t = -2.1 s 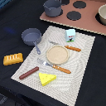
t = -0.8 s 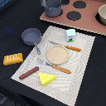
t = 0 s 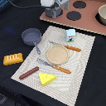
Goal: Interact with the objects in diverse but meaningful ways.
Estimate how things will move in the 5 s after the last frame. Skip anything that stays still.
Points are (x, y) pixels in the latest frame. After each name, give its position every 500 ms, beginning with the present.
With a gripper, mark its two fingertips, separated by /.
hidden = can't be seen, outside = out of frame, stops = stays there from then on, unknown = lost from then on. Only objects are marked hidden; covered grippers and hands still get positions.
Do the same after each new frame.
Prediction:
light blue milk carton: (70, 35) (70, 35) (70, 35) (70, 35) (70, 35) (70, 35) (70, 35) (70, 35) (71, 35) (70, 33) (67, 25)
gripper: (56, 14)/(67, 8) (59, 20)/(72, 15) (58, 23)/(73, 21) (60, 26)/(75, 24) (63, 26)/(78, 26) (64, 28)/(78, 29) (66, 31)/(80, 31) (65, 33)/(79, 33) (66, 33)/(78, 33) (68, 32)/(76, 33) (67, 28)/(76, 29)

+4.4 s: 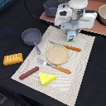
light blue milk carton: (71, 35) (67, 27) (64, 19) (59, 12) (51, 9) (46, 12) (44, 15) (43, 19) (42, 22) (43, 25) (43, 26)
gripper: (68, 33)/(76, 33) (67, 29)/(76, 30) (64, 19)/(73, 20) (54, 7)/(64, 8) (45, 5)/(55, 6) (41, 8)/(51, 10) (40, 12)/(49, 13) (39, 15)/(47, 16) (39, 19)/(47, 20) (39, 23)/(47, 24) (38, 22)/(50, 23)

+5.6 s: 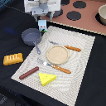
gripper: (38, 19)/(50, 18) (38, 14)/(51, 11) (37, 5)/(51, 1) (33, 11)/(46, 6) (23, 21)/(37, 15) (12, 31)/(26, 23) (7, 40)/(18, 30) (7, 47)/(14, 35) (10, 51)/(13, 39) (10, 53)/(13, 41) (8, 58)/(11, 46)

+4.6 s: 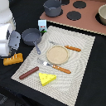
golden toy bread loaf: (13, 59) (13, 59) (13, 59) (13, 59) (13, 59) (13, 59) (13, 58) (14, 57) (20, 51) (31, 44) (42, 42)
gripper: (10, 54)/(13, 42) (7, 59)/(11, 47) (7, 60)/(11, 48) (11, 60)/(14, 47) (13, 62)/(16, 50) (12, 64)/(15, 52) (12, 63)/(14, 54) (11, 62)/(14, 54) (17, 53)/(19, 46) (30, 45)/(30, 38) (42, 43)/(41, 36)

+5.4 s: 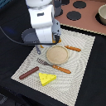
golden toy bread loaf: (50, 41) (56, 45) (59, 48) (59, 51) (58, 53) stops
gripper: (49, 43)/(49, 36) (56, 47)/(57, 40) (61, 51)/(62, 44) (58, 54)/(60, 47) (59, 55)/(62, 45) (60, 51)/(67, 41) (55, 48)/(66, 38) (46, 54)/(60, 45) (39, 61)/(53, 50) (37, 66)/(47, 53) (37, 71)/(43, 56)

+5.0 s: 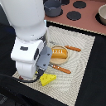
gripper: (37, 71)/(43, 56) (38, 75)/(40, 59) (41, 77)/(43, 61) (45, 79)/(46, 62) (47, 83)/(48, 67) (46, 84)/(48, 67) (46, 84)/(48, 68) (46, 85)/(47, 69) (46, 84)/(48, 71) (47, 83)/(48, 75) (47, 84)/(48, 76)

